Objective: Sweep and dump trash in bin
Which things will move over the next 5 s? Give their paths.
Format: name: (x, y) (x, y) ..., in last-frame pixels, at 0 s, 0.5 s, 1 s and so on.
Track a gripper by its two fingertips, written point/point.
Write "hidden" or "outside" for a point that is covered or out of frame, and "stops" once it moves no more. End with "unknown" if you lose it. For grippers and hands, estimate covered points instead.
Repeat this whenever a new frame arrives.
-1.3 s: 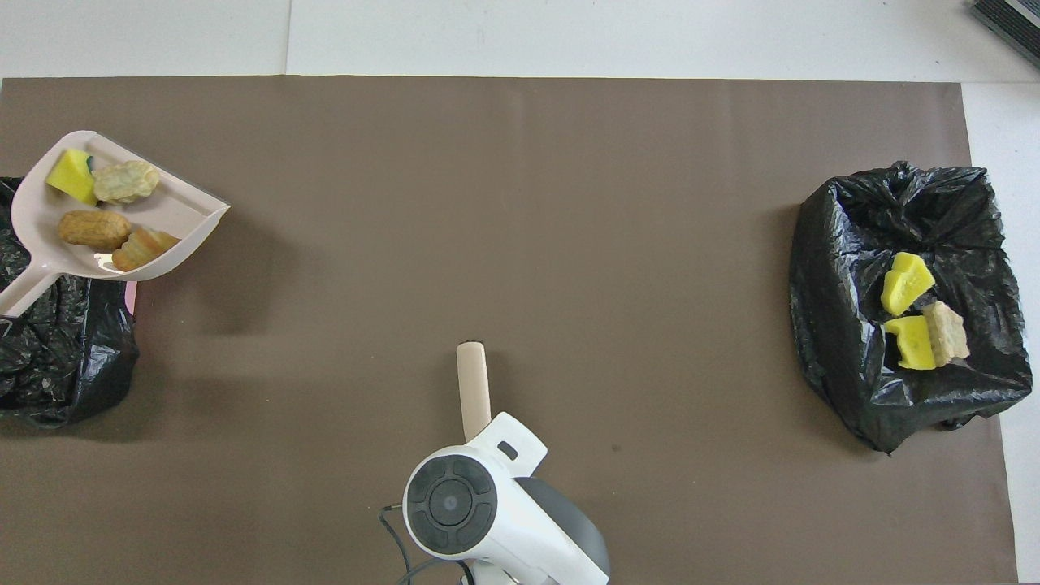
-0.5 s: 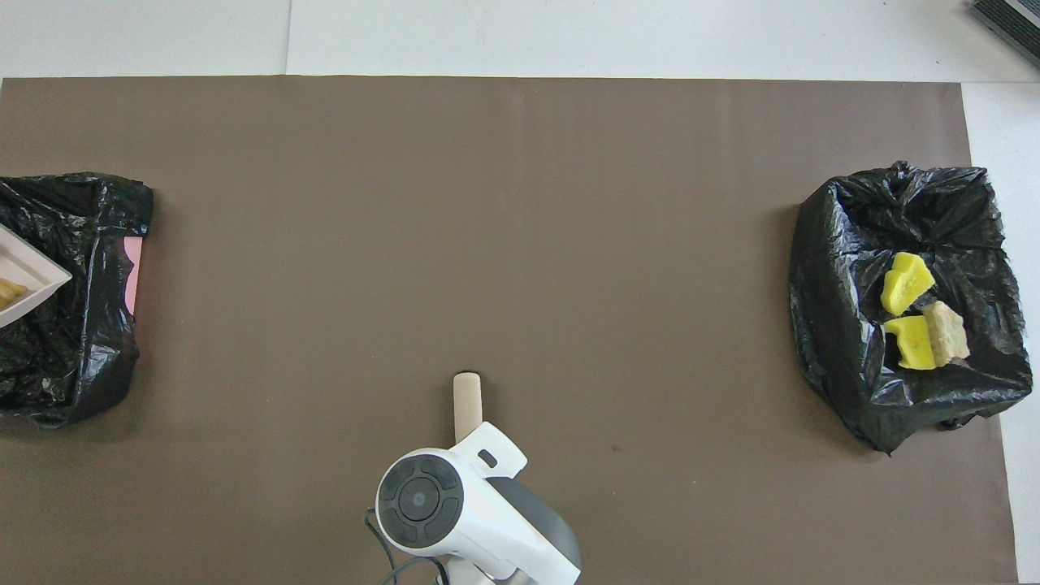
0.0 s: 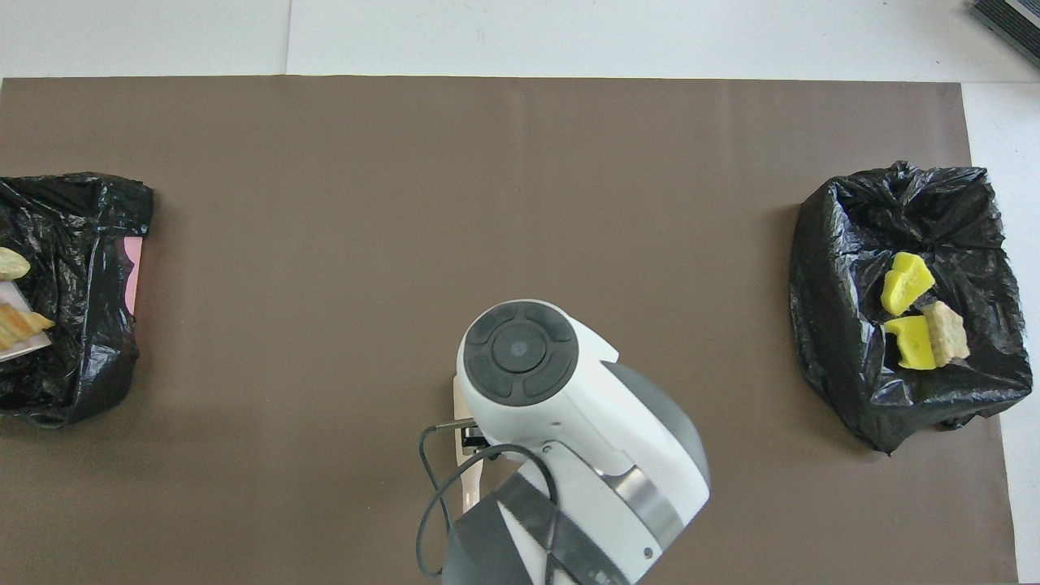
beige dustpan: (0, 312) hidden hidden hidden (29, 240) (132, 201) (286, 177) (417, 181) (483, 197) (498, 212) (499, 218)
orange striped bread piece: (18, 327) (32, 346) (32, 346) (32, 346) (32, 346) (32, 346) hidden hidden (32, 346) stops
robot's left gripper: outside outside outside outside outside outside (247, 269)/(222, 261) (411, 278)/(388, 274) (464, 284)/(443, 280) (483, 297)/(463, 294) (491, 302)/(471, 301)
robot's right gripper: (573, 439)/(499, 446) (676, 359)/(598, 376) (727, 337)/(646, 354) (773, 307)/(688, 318) (923, 268)/(834, 257) (1008, 256)/(916, 244) outside/(983, 249) outside/(979, 274) outside/(961, 280) outside/(977, 279) outside/(985, 280)

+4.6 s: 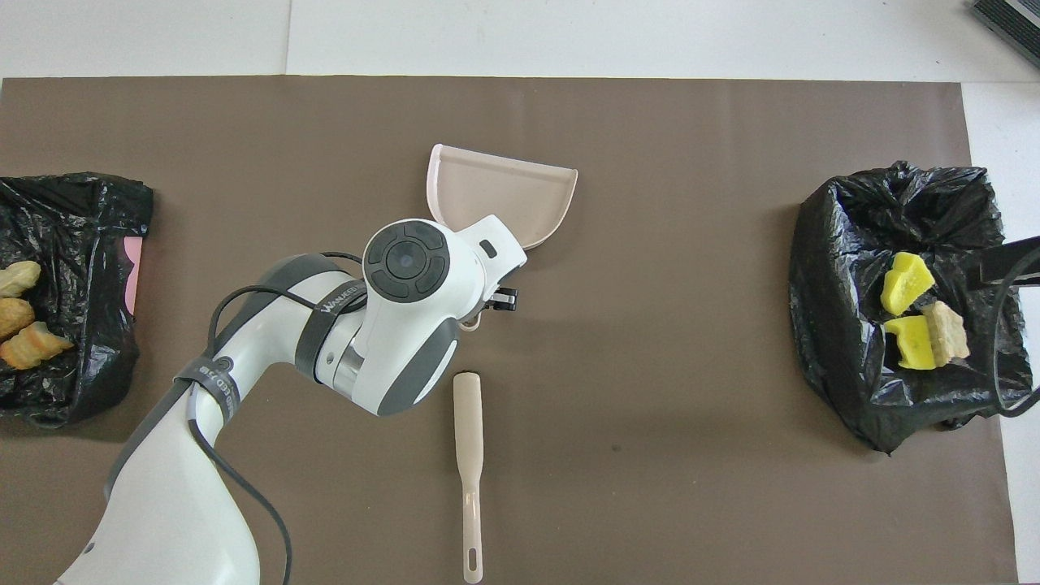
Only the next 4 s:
robot's left gripper: (486, 299)/(466, 296) (492, 302)/(470, 301) (462, 282)/(400, 284) (352, 278)/(284, 282) (241, 291)/(164, 288) (157, 299)/(67, 297) (111, 311)/(12, 311) (106, 308)/(6, 308) (115, 307)/(17, 307)

